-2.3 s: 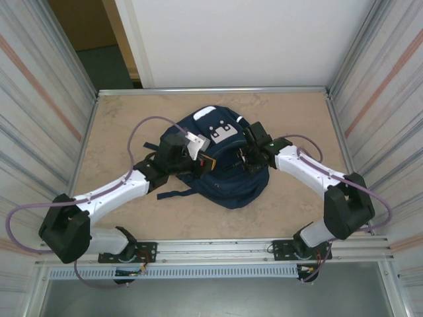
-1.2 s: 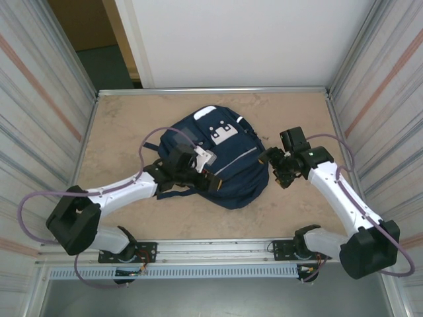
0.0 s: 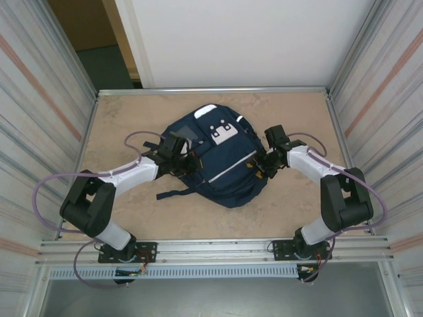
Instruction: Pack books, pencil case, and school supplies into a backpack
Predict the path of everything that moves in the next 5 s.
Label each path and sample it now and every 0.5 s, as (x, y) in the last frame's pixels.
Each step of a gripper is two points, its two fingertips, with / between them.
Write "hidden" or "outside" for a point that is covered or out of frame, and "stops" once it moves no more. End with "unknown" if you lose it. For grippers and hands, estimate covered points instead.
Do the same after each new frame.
navy blue backpack: (214, 155) (200, 154) (196, 155) (197, 155) (200, 156) (201, 156) (198, 156) (191, 154) stops
robot's left gripper: (189, 161)/(189, 161) (179, 164)/(179, 164) (179, 164)/(179, 164) (186, 164)/(186, 164) (190, 164)/(190, 164) (191, 163)/(191, 163) (186, 163)/(186, 163) (177, 164)/(177, 164) (171, 153)/(175, 144) (175, 172)/(183, 161) (184, 171)/(188, 165)
robot's right gripper: (251, 166)/(257, 173) (240, 153)/(244, 157) (238, 154)/(250, 160) (216, 188)/(227, 188) (208, 185)/(218, 185) (215, 181)/(215, 181) (223, 179)/(223, 179) (229, 176)/(229, 176) (223, 180)/(224, 180) (221, 183)/(221, 183) (217, 188)/(217, 188)

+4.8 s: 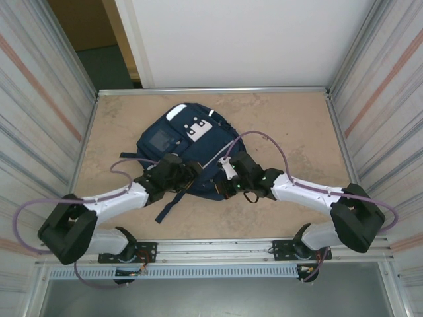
navy blue backpack: (192, 151) (193, 151) (195, 153) (197, 155) (192, 157) (195, 156) (191, 159) (188, 163) stops
robot's left gripper: (181, 172)/(189, 162) (186, 167)/(186, 166) (191, 169)/(191, 169) (190, 171)/(191, 170) (177, 170)/(177, 170) (168, 172)/(170, 169) (162, 186)/(170, 176) (155, 189)/(162, 178) (150, 185)/(150, 184) (149, 181)/(149, 180) (147, 179)/(147, 179)
robot's right gripper: (219, 186)/(219, 186) (217, 188)/(218, 187) (215, 186)/(219, 184) (216, 188)/(217, 188) (220, 181)/(221, 181) (209, 183)/(210, 183) (195, 189)/(196, 189) (183, 196)/(183, 196) (179, 197)/(179, 197) (192, 192)/(193, 192) (191, 191)/(192, 191)

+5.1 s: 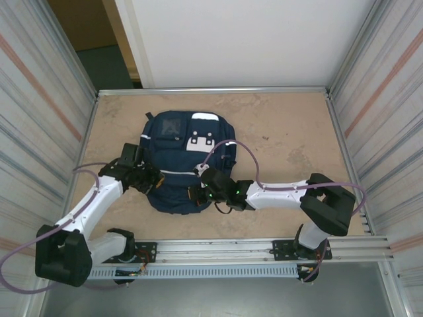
navy blue backpack: (187, 160) (189, 158) (194, 155) (190, 155) (189, 155) (194, 153) (205, 154) (212, 157) stops
robot's left gripper: (146, 178)/(147, 177) (146, 176)/(147, 175) (145, 162)/(149, 155) (142, 180)/(149, 168) (154, 177)/(155, 177) (160, 170)/(160, 170) (155, 155)/(161, 150) (169, 171)/(170, 170) (170, 171)/(170, 171) (167, 171)/(171, 168) (133, 154)/(156, 145)
robot's right gripper: (192, 190)/(193, 190) (201, 189)/(201, 189) (191, 187)/(192, 187) (180, 189)/(180, 189) (178, 193)/(179, 193) (200, 184)/(200, 184) (190, 184)/(190, 184) (188, 189)/(188, 188) (204, 183)/(205, 183) (207, 182)/(213, 179) (238, 144)/(260, 137)

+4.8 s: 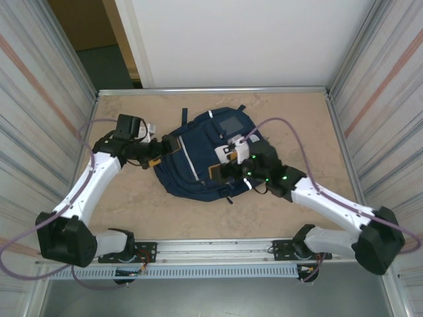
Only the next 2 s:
robot's left gripper: (146, 158)/(166, 147) (116, 165)/(141, 161) (116, 159)/(141, 157) (116, 148)/(139, 145) (117, 150)/(140, 148)
robot's right gripper: (212, 167)/(229, 157) (283, 142)/(308, 145) (291, 159)/(314, 165) (285, 145)/(307, 148) (285, 146)/(306, 149)

